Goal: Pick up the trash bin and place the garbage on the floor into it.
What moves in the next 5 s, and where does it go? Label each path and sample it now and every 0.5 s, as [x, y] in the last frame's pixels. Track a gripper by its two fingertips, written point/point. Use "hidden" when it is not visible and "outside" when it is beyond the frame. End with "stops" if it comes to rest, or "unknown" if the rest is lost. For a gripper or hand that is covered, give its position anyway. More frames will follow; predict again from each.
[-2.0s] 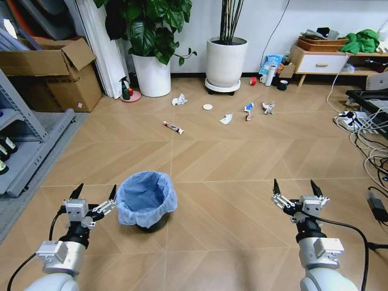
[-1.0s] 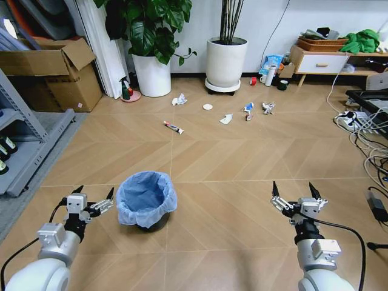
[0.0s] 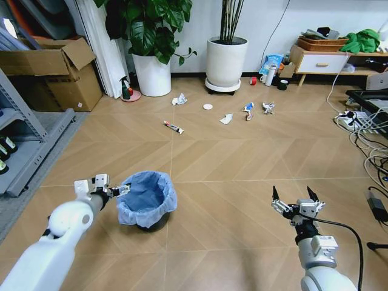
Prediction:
trash bin with blue liner: [147, 201] [147, 201] [147, 200] [147, 198] [139, 194] [135, 197] [135, 201] [138, 202] [141, 203] [143, 204] [144, 205]
toothpaste tube: [174, 127] [174, 127] [174, 127] [174, 127] [174, 127] [174, 127] [175, 129] [180, 135] [185, 142] [190, 154] [195, 167]
crumpled white paper: [179, 100] [179, 100] [179, 100] [179, 100] [179, 100] [179, 100] [181, 101] [185, 105] [189, 110] [193, 117] [197, 126]
round white lid: [208, 107] [208, 107] [208, 107] [208, 107] [208, 107] [208, 107] [209, 108] [214, 112] [220, 118] [226, 125] [233, 135]
robot's left gripper: [108, 187]/[129, 184] [113, 191]/[132, 189] [116, 192]/[131, 191] [122, 193]/[126, 192] [115, 189]/[116, 189] [108, 194]/[108, 194] [107, 196]/[107, 196] [109, 196]/[109, 196] [113, 197]/[113, 197] [114, 198]/[114, 198] [115, 199]/[115, 199]
robot's right gripper: [305, 187]/[275, 188] [305, 189]/[276, 189] [304, 190]/[275, 189] [304, 190]/[275, 190] [310, 187]/[280, 186] [314, 177]/[283, 176] [313, 177]/[282, 175] [312, 178]/[281, 176] [311, 178]/[280, 176] stops

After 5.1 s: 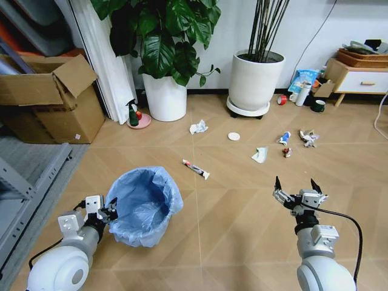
toothpaste tube: [196, 170] [204, 190] [211, 211] [217, 236] [218, 238] [217, 238] [217, 238] [217, 238] [217, 238] [218, 236] [220, 231]
crumpled white paper: [198, 127] [204, 140] [210, 152] [215, 166] stops
round white lid: [234, 136] [243, 150] [253, 164] [260, 179] stops
robot's right gripper: [308, 180]/[278, 178] [308, 180]/[278, 179] [308, 180]/[278, 179] [305, 183]/[276, 182] [271, 190]/[251, 201] [249, 225]/[236, 241] [237, 224]/[223, 235] [227, 223]/[214, 235] [223, 225]/[213, 235] [216, 231]/[213, 233] [217, 230]/[217, 230]

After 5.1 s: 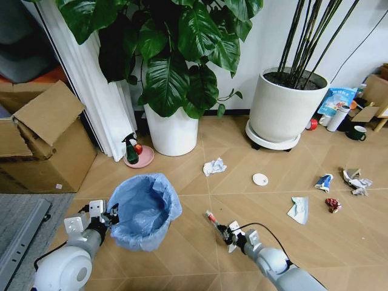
trash bin with blue liner: [144, 212] [144, 211] [159, 199] [170, 201] [169, 200] [164, 196] [159, 198] [154, 203] [149, 207] [149, 211] [151, 213]
toothpaste tube: [221, 230] [236, 198] [215, 149] [172, 130] [155, 152] [161, 197] [159, 211] [154, 217] [149, 224] [151, 228] [156, 230]
crumpled white paper: [214, 167] [214, 167] [214, 167] [214, 167] [214, 167] [214, 167] [215, 171] [215, 175] [216, 180] [220, 205] [222, 211]
round white lid: [260, 179] [260, 179] hidden [260, 179] [260, 179] [260, 179] [262, 184] [263, 190] [265, 195] [275, 221] hidden
robot's left gripper: [117, 205]/[117, 205] [118, 204]/[118, 204] [134, 190]/[134, 190] [147, 190]/[148, 190] [147, 188]/[147, 188] [141, 186]/[141, 186] [129, 188]/[129, 188] [123, 195]/[123, 195] [122, 199]/[122, 199] [123, 202]/[123, 202] [124, 203]/[124, 203]
robot's right gripper: [218, 226]/[218, 227] [234, 195]/[234, 195] [217, 146]/[217, 146] [168, 128]/[168, 128] [158, 151]/[157, 151] [168, 146]/[155, 155] [232, 149]/[212, 156] [260, 160]/[239, 165] [264, 167]/[243, 173] [262, 170]/[240, 176] [252, 201]/[236, 211]

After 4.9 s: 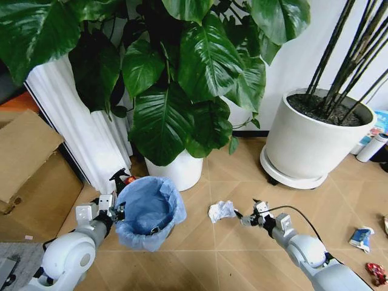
trash bin with blue liner: [150, 213] [152, 215] [151, 213] [152, 212] [155, 210] [158, 208] [161, 207] [164, 205] [164, 205] [162, 209] [161, 215]
toothpaste tube: [155, 230] [161, 229] [160, 228] [161, 226] [164, 223] [167, 219] hidden hidden [174, 215] [173, 219] [172, 225]
crumpled white paper: [222, 211] [222, 211] [220, 211] [218, 202] [217, 182] [215, 161] [196, 174] [173, 194] [168, 208] [166, 214] [165, 219]
robot's left gripper: [124, 204]/[124, 204] [126, 204]/[126, 204] [124, 203]/[124, 203] [125, 203]/[125, 203] [126, 204]/[126, 204] [132, 199]/[132, 199] [140, 193]/[140, 193] [141, 194]/[141, 194] [141, 194]/[142, 194] [136, 202]/[136, 202] [135, 206]/[136, 206]
robot's right gripper: [253, 190]/[235, 198] [240, 205]/[225, 213] [228, 211]/[217, 215] [225, 212]/[222, 213] [228, 202]/[228, 202] [227, 160]/[227, 160] [192, 163]/[192, 164] [181, 179]/[178, 181] [186, 172]/[172, 183] [222, 165]/[200, 179] [260, 170]/[236, 179]

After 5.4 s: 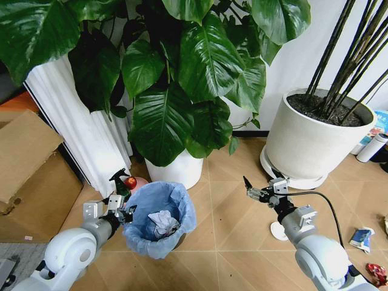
round white lid: [280, 231] [270, 231] [253, 231] [239, 232] [224, 232] [225, 232] stops
robot's right gripper: [270, 170]/[246, 178] [268, 172]/[245, 179] [268, 174]/[244, 181] [267, 175]/[243, 182] [266, 175]/[243, 183] [267, 197]/[250, 210] [255, 220]/[240, 230] [244, 217]/[230, 225] [239, 219]/[225, 228] [237, 222]/[224, 230] [235, 222]/[225, 228]

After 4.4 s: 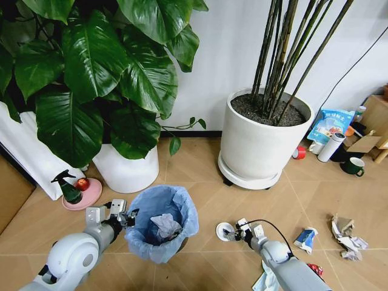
trash bin with blue liner: [161, 223] [162, 223] [162, 223] [162, 224] [162, 224] [162, 219] [164, 214] [166, 212] stops
toothpaste tube: [174, 234] [175, 233] [175, 234] [175, 235] [175, 235] [174, 231] [176, 225] stops
crumpled white paper: [166, 226] [166, 226] [167, 226] [167, 226] [166, 227] [166, 223] [168, 218] stops
round white lid: [225, 232] [226, 230] [230, 228] [232, 225] [237, 200] [231, 164] [191, 169] [171, 179] [165, 188] [162, 190] [161, 189]
robot's left gripper: [137, 210]/[137, 210] [138, 210]/[138, 210] [138, 210]/[138, 210] [138, 210]/[138, 210] [138, 211]/[138, 211] [139, 205]/[139, 205] [142, 198]/[142, 198] stops
robot's right gripper: [237, 222]/[224, 230] [236, 222]/[224, 229] [234, 225]/[230, 227] [236, 226]/[236, 227] [241, 199]/[241, 199] [236, 158]/[236, 158] [198, 152]/[198, 152] [173, 175]/[173, 175] [177, 174]/[169, 182] [184, 171]/[166, 187] [181, 167]/[161, 186]

